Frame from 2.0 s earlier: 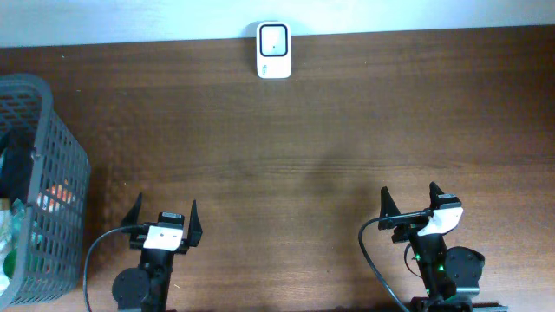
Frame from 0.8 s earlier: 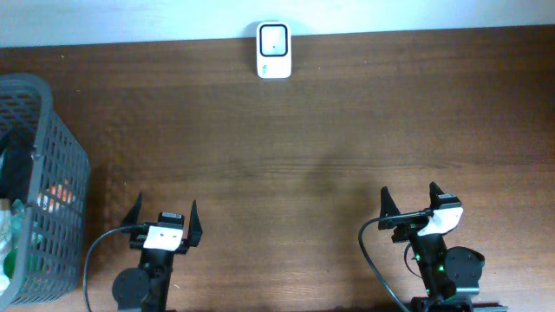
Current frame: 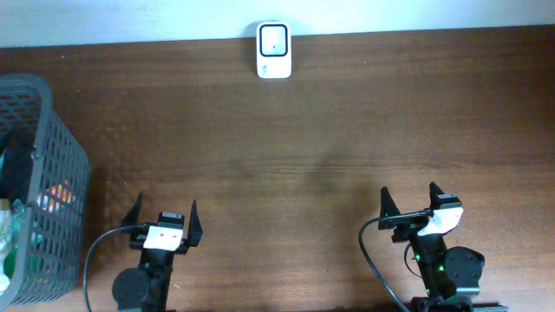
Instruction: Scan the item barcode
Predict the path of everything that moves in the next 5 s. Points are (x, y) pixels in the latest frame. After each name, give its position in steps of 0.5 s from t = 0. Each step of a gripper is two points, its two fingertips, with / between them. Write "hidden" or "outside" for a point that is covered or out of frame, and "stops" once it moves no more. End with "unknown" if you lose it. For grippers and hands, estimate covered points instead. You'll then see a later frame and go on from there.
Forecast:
green 3M packet: (3, 163) (3, 163) (3, 163) (3, 163) (3, 163) (3, 163) (3, 163) (3, 162) (2, 160) hidden (151, 37)
robot's left gripper: (143, 195)/(192, 202) (143, 195)/(192, 202) (143, 195)/(192, 202) (143, 195)/(192, 202) (141, 195)/(190, 201) (151, 184)/(201, 197) (162, 129)/(205, 136) outside outside/(16, 183) outside (244, 88)/(244, 88)

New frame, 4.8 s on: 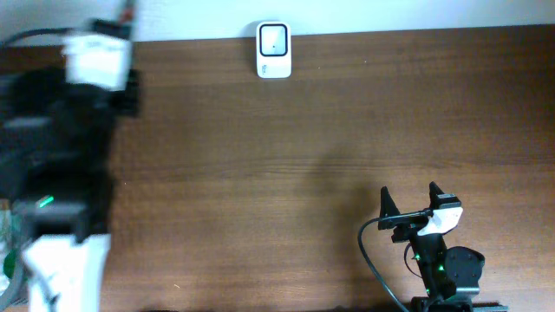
green 3M packet: (127, 12) (188, 75) (249, 137) (274, 162) stops
small jar with green lid: (11, 263) hidden hidden hidden hidden hidden (144, 80) (213, 131) (231, 144) stops
light teal wipes pack: (12, 224) hidden hidden (12, 224) (12, 224) (12, 224) (12, 224) (12, 224) (12, 224) (11, 221) (9, 211)
robot's left gripper: (107, 43)/(107, 43) (269, 134)/(269, 134) (200, 56)/(247, 67) outside (8, 292)/(31, 246) (13, 258)/(25, 230) (37, 80)/(70, 62) (219, 143)/(244, 142) (24, 109)/(77, 78) outside/(5, 237) outside/(10, 247)

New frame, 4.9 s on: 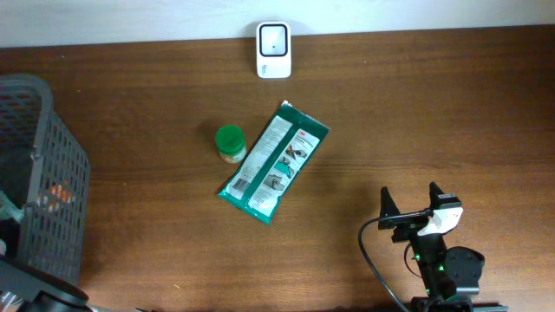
white tube with gold cap: hidden hidden (128, 30) (303, 152) (343, 183) stops
light teal wipes pack: (9, 211) hidden (28, 220) (28, 220) (28, 220) (28, 220) (27, 219) (55, 208) (169, 181) (196, 174) (196, 174)
small orange tissue pack: (55, 197) (58, 195) hidden (62, 194) stops
robot's left gripper: outside/(15, 244) outside (61, 50)/(61, 50) (320, 155)/(320, 155) (248, 86)/(293, 86) outside (18, 221)/(43, 206) outside (181, 154)/(186, 153) (138, 102)/(170, 94) (2, 199)/(25, 174)

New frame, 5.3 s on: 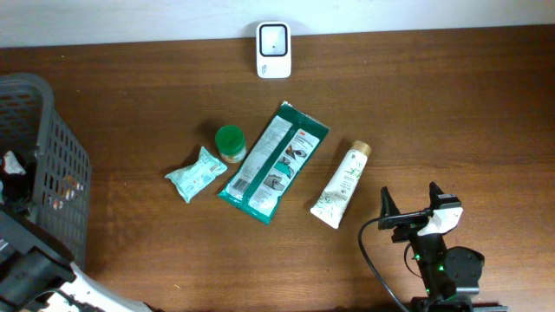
white tube with gold cap: (342, 185) (342, 185) (342, 185) (342, 185) (342, 185) (342, 185) (342, 185) (342, 185) (347, 182) (350, 175) (357, 170)
small orange tissue pack: (67, 192) (36, 109) (289, 166) (315, 176) (314, 175) (313, 174) (313, 174) (313, 174) (313, 174) (313, 174) hidden
robot's left gripper: (52, 198)/(60, 190) outside (305, 149)/(305, 149) (260, 91)/(292, 94) (44, 67)/(97, 66) stops
robot's right gripper: (385, 189)/(427, 184) (385, 189)/(427, 184) (385, 189)/(427, 184) (385, 189)/(427, 184) (385, 189)/(427, 184) (385, 188)/(427, 183) (374, 191)/(411, 191) (345, 173)/(365, 182) (340, 150)/(358, 150) (320, 200)/(342, 192) (355, 201)/(356, 201)

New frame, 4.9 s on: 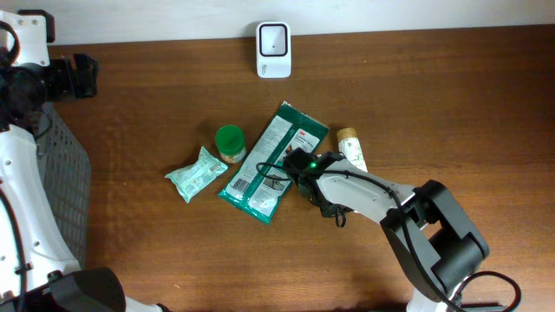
white tube with gold cap: (356, 171) (365, 167) (380, 175) (365, 170) (328, 132) (305, 36) (313, 47) (406, 118) (461, 158) (463, 169) (464, 171)
robot's right gripper: (355, 201)/(356, 201) (364, 192)/(365, 192) (387, 174)/(405, 181) (365, 159)/(365, 159) (333, 147)/(333, 147) (304, 30)/(305, 30) (293, 44)/(294, 43) (409, 102)/(410, 102) (441, 147)/(459, 156) (324, 153)/(341, 150) (295, 171)/(295, 171)

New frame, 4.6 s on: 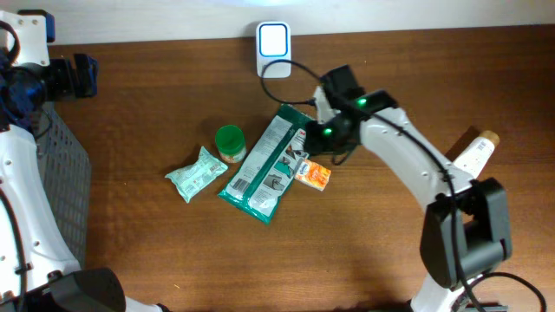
small orange tissue pack: (313, 174) (320, 178) (326, 181) (325, 180) (320, 176) (317, 173) (317, 174) (322, 153) (327, 131) (309, 76) (280, 42)
robot's right gripper: (307, 148)/(319, 148) (306, 182)/(306, 182) (342, 168)/(349, 169) (348, 171)/(348, 171) (331, 168)/(331, 168) (324, 171)/(335, 172) (323, 184)/(323, 184) (318, 141)/(318, 141) (367, 119)/(367, 119) (303, 38)/(303, 38) (285, 44)/(285, 44)

